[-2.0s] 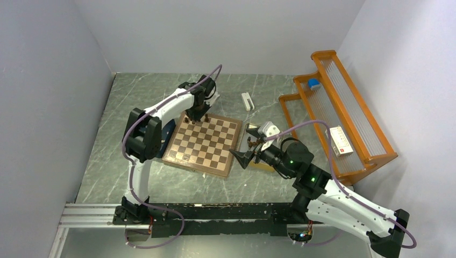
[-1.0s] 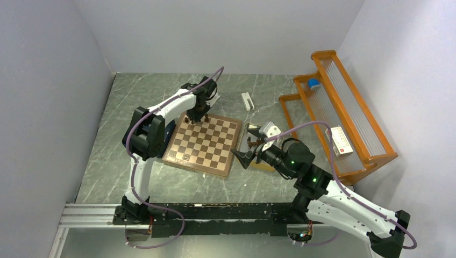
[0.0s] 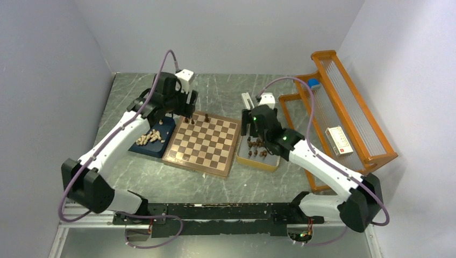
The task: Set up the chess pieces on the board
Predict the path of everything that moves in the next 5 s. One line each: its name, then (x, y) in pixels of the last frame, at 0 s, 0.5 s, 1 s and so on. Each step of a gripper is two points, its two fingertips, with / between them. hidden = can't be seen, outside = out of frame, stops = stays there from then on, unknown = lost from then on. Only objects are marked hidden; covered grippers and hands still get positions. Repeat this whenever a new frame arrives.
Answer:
tall dark chess piece: (259, 141) (259, 141) hidden hidden hidden hidden hidden hidden (213, 120) stops
robot's left gripper: (179, 102)/(195, 110) (173, 127)/(191, 136) (173, 127)/(191, 136) (173, 127)/(191, 136) (172, 127)/(190, 136) (171, 127)/(189, 135) (158, 121)/(179, 126) (146, 118)/(169, 121) stops
robot's right gripper: (244, 124)/(262, 123) (255, 134)/(263, 133) (256, 140)/(260, 139) (256, 140)/(260, 139) (256, 130)/(259, 130) (252, 129)/(256, 128) (222, 120)/(225, 119) (212, 119)/(215, 118) stops

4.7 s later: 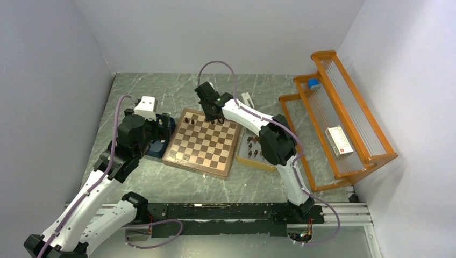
robot's left gripper: (146, 119)/(169, 122) (146, 119)/(169, 122) (146, 119)/(170, 122) (148, 119)/(171, 122) (157, 122)/(179, 127) stops
robot's right gripper: (212, 118)/(214, 117) (212, 117)/(215, 116) (211, 117)/(215, 116) (209, 113)/(220, 110) (236, 123)/(241, 121) (250, 132)/(254, 131) (248, 135)/(252, 134) (248, 135)/(251, 135) (249, 136)/(251, 136) (250, 133)/(252, 133) (239, 121)/(240, 120)

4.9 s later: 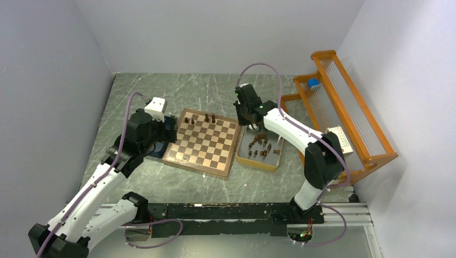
robot's right gripper: (241, 121)/(242, 121) (231, 125)/(233, 125) (231, 127)/(232, 126) (230, 128)/(232, 127) (227, 127)/(233, 126) (232, 122)/(238, 120) (248, 137)/(252, 136) (249, 142)/(253, 141) (249, 144)/(253, 143) (250, 144)/(252, 143) (249, 136)/(251, 135)

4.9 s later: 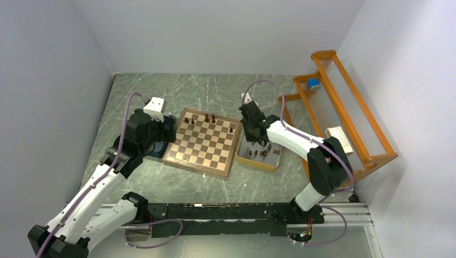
robot's right gripper: (250, 137)/(252, 137) (238, 122)/(240, 122) (224, 124)/(226, 123) (223, 126)/(225, 126) (223, 129)/(225, 128) (223, 128)/(225, 128) (223, 128)/(225, 128) (223, 127)/(225, 127) (222, 127)/(226, 125) (223, 122)/(228, 121) (243, 130)/(248, 128)

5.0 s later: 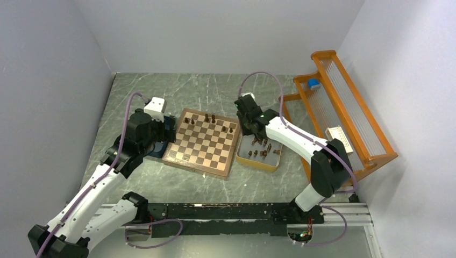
slender dark chess piece: (265, 142) (265, 142) (265, 142) (265, 142) hidden hidden hidden hidden (219, 121) stops
robot's right gripper: (246, 130)/(251, 129) (261, 133)/(268, 133) (263, 137)/(269, 136) (265, 137)/(268, 137) (265, 134)/(268, 134) (248, 113)/(250, 113) (224, 113)/(226, 112) (219, 118)/(221, 117) stops

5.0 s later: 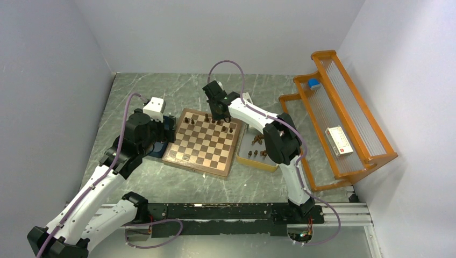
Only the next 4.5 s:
robot's right gripper: (218, 118)/(220, 117) (218, 118)/(221, 117) (217, 118)/(222, 116) (228, 113)/(234, 112) (256, 132)/(259, 132) (267, 138)/(273, 137) (268, 142)/(272, 141) (268, 143)/(272, 143) (270, 142)/(271, 142) (263, 122)/(264, 122)

